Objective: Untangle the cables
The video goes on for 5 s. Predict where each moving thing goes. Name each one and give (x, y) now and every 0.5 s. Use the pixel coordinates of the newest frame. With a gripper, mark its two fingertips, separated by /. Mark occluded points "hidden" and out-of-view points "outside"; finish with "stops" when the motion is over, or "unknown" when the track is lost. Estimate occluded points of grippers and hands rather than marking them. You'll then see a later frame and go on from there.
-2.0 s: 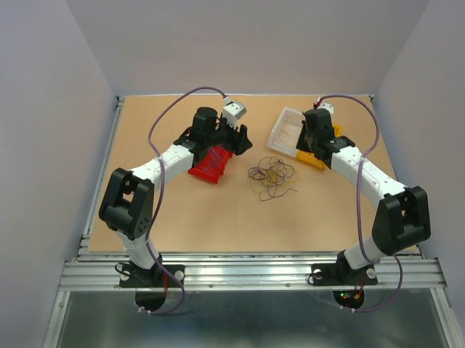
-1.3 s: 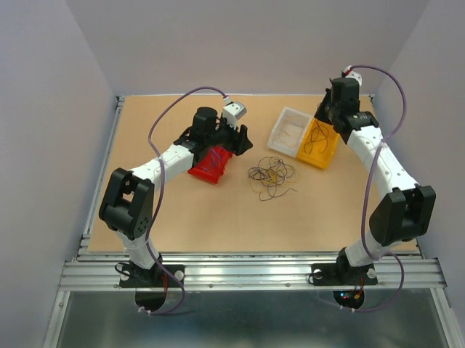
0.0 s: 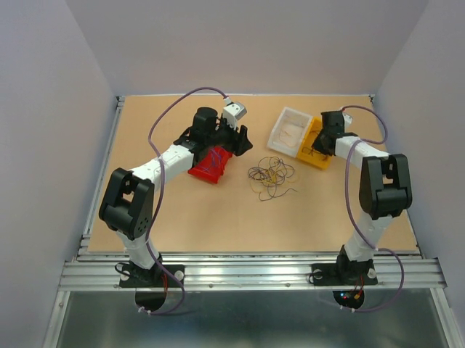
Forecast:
yellow cable: (272, 176) (272, 176) (272, 176) (272, 176) (272, 176) (272, 176) (272, 176) (272, 176) (272, 176) (269, 173) (263, 166)
purple cable: (270, 174) (270, 174) (270, 174) (270, 174) (270, 174) (270, 174) (270, 174) (270, 174) (270, 174) (267, 177) (263, 181)
robot's left gripper: (242, 137)/(253, 146) (242, 137)/(252, 146) (242, 137)/(252, 146) (249, 146)/(258, 158) (260, 163)/(269, 174) (269, 156)/(274, 163) (272, 158)/(273, 159) (266, 151)/(273, 160) (270, 162)/(270, 162) (272, 155)/(272, 155) (270, 139)/(270, 139)
robot's right gripper: (318, 148)/(318, 148) (312, 143)/(322, 149) (321, 119)/(337, 127) (297, 155)/(311, 159) (298, 165)/(311, 168) (301, 163)/(313, 166) (302, 165)/(314, 168) (302, 165)/(315, 167) (302, 165)/(315, 168) (287, 168)/(298, 168) (259, 174)/(268, 173)

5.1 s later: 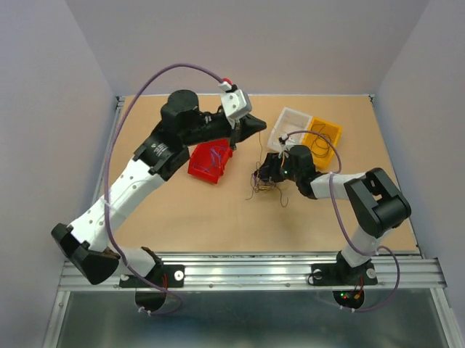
yellow cable: (262, 165) (232, 134) (254, 156) (256, 156) (254, 150) (245, 133) (253, 128) (259, 128) (262, 137) (263, 147) (266, 159)
yellow cable: (264, 183) (231, 194) (241, 203) (240, 203) (240, 204) (238, 208) (244, 209) stops
black cable: (266, 184) (238, 203) (241, 205) (240, 205) (239, 206) (237, 209) (240, 213) stops
purple cable: (262, 182) (229, 192) (239, 202) (238, 202) (238, 203) (236, 207) (238, 212) stops
robot's left gripper: (266, 124)/(266, 124) (230, 88)/(230, 88) (253, 122)/(253, 122) (258, 125)/(258, 125) (253, 122)/(253, 122) (229, 100)/(229, 100) (241, 120)/(241, 120) (244, 119)/(244, 119) (253, 128)/(253, 128) (259, 136)/(259, 136) (261, 140)/(261, 140)
robot's right gripper: (253, 174)/(262, 173) (257, 177)/(268, 172) (256, 190)/(264, 178) (238, 196)/(245, 182) (225, 189)/(229, 182) (232, 185)/(232, 185) (248, 140)/(248, 140) (251, 112)/(251, 112) (258, 125)/(258, 125) (266, 153)/(266, 153) (271, 148)/(271, 148)

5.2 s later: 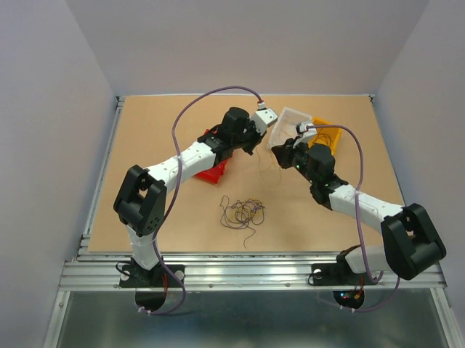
yellow cable: (267, 163) (255, 171) (253, 172) (252, 171) (260, 153) (276, 119) (295, 112) (291, 126) (287, 133) stops
robot's left gripper: (261, 141)/(261, 141) (263, 141)/(263, 141) (263, 143)/(263, 143) (263, 144)/(263, 144) (245, 128)/(260, 142) (240, 117)/(257, 131) (241, 117)/(258, 132) (242, 124)/(258, 137) stops
robot's right gripper: (272, 147)/(273, 146) (268, 148)/(277, 145) (257, 161)/(272, 152) (259, 162)/(261, 160) (264, 147)/(264, 147) (279, 106)/(279, 106) (303, 94)/(303, 94) (297, 117)/(297, 117) (286, 121)/(286, 121) (287, 131)/(287, 131) (285, 132)/(290, 133)

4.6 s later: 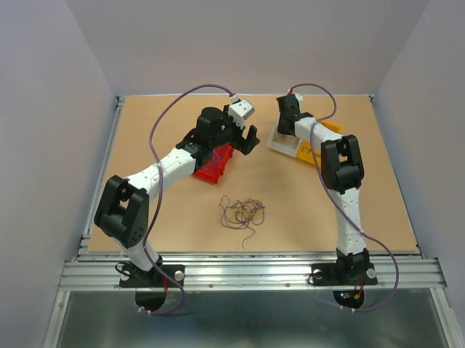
yellow cable: (247, 210) (247, 210) (247, 210) (247, 210) (248, 207) (251, 200) (251, 192) stops
black cable: (242, 215) (242, 215) (242, 215) (242, 215) (243, 213) (244, 207) (246, 200) stops
purple cable: (240, 214) (240, 214) (240, 214) (240, 214) (240, 211) (242, 204) (243, 195) stops
robot's left gripper: (244, 126)/(259, 140) (244, 126)/(260, 140) (244, 128)/(259, 142) (259, 172)/(262, 192) (253, 193)/(251, 207) (253, 195)/(253, 195) (254, 176)/(254, 176) (248, 169)/(248, 169) (249, 171)/(249, 171) stops
robot's right gripper: (287, 131)/(287, 131) (286, 130)/(292, 130) (285, 128)/(296, 130) (293, 142)/(308, 143) (287, 144)/(301, 144) (279, 151)/(291, 148) (272, 162)/(279, 158) (257, 177)/(260, 174) (260, 161)/(265, 158) (254, 172)/(257, 169) (252, 175)/(254, 173)

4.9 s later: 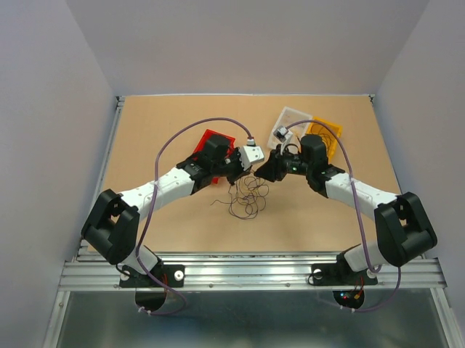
yellow cable: (249, 190) (248, 190) (275, 168) (299, 170) (321, 170) (304, 173) (292, 158) (284, 123) (284, 116) (289, 127) (288, 133)
black cable: (248, 198) (247, 198) (259, 186) (261, 184) (259, 183) (259, 186) stops
purple cable: (243, 191) (242, 191) (251, 180) (250, 176) (243, 170) (245, 177) (246, 180) stops
robot's left gripper: (250, 172)/(250, 172) (250, 170)/(250, 170) (253, 165)/(253, 165) (244, 164)/(244, 164) (232, 153)/(232, 153) (241, 163)/(241, 163) (241, 165)/(241, 165) (241, 166)/(241, 166) stops
robot's right gripper: (253, 174)/(255, 172) (252, 173)/(252, 173) (297, 147)/(297, 147) (344, 152)/(344, 152) (374, 164)/(374, 164) (311, 154)/(311, 154) (301, 146)/(301, 146) (301, 94)/(301, 94) (299, 92)/(299, 92) (311, 112)/(311, 112) (297, 118)/(297, 118)

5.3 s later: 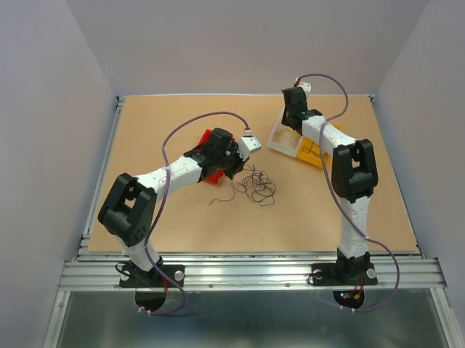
black cable: (259, 187) (259, 187) (259, 187) (259, 186) (259, 186) (258, 186) (256, 183) (252, 187) (250, 182) (252, 175) (256, 173)
purple cable: (246, 182) (246, 182) (246, 181) (244, 177) (244, 177) (242, 174) (237, 164) (235, 161) (210, 144) (187, 133) (179, 132)
robot's left gripper: (243, 169)/(243, 169) (243, 170)/(243, 170) (245, 168)/(245, 168) (246, 161)/(246, 161) (244, 161)/(244, 161) (239, 157)/(239, 157) (234, 148)/(234, 148) (232, 142)/(232, 142) (218, 132)/(218, 132) (158, 115)/(158, 115) (144, 115)/(144, 115)
robot's right gripper: (292, 119)/(292, 119) (290, 131)/(290, 131) (283, 133)/(296, 132) (257, 166)/(266, 161) (252, 173)/(256, 167) (251, 172)/(251, 172) (257, 170)/(267, 157) (244, 183)/(252, 170) (240, 170)/(240, 170) (277, 143)/(277, 143) (302, 150)/(302, 150)

